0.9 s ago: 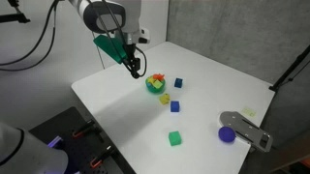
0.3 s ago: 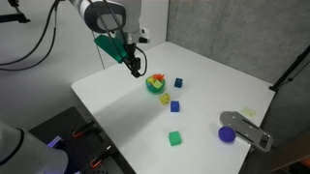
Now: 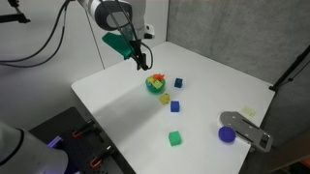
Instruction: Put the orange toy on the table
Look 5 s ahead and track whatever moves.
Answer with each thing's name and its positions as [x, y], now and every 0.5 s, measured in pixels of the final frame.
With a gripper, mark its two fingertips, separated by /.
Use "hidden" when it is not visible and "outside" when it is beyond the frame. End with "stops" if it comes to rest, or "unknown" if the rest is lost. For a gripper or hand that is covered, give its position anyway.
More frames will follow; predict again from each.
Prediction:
orange toy: [158, 77] [158, 77] [158, 77] [158, 77] [158, 77] [159, 77] [162, 70] [165, 78] [158, 87] [149, 95] [144, 103]
gripper: [138, 69]/[126, 60] [151, 68]/[140, 61] [158, 73]/[147, 68] [159, 75]/[149, 72] [160, 77]/[151, 74] [158, 79]/[153, 77] [161, 72]/[156, 71] [166, 77]/[162, 75] [157, 89]/[153, 86] [146, 97]/[142, 93] [142, 104]/[138, 100]

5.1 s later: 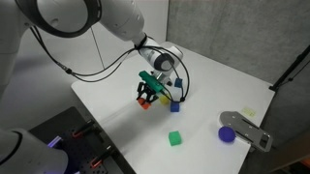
orange toy: [144, 103] [140, 113] [135, 119] [134, 122] stops
gripper: [142, 105]/[138, 101] [138, 114]/[134, 109] [133, 120]/[129, 114] [131, 122]/[128, 117] [133, 124]/[128, 116] [141, 119]/[132, 108] [151, 101]/[140, 92] [155, 88]/[144, 80] [154, 78]/[142, 71] [141, 75]/[130, 67] [132, 79]/[121, 70]

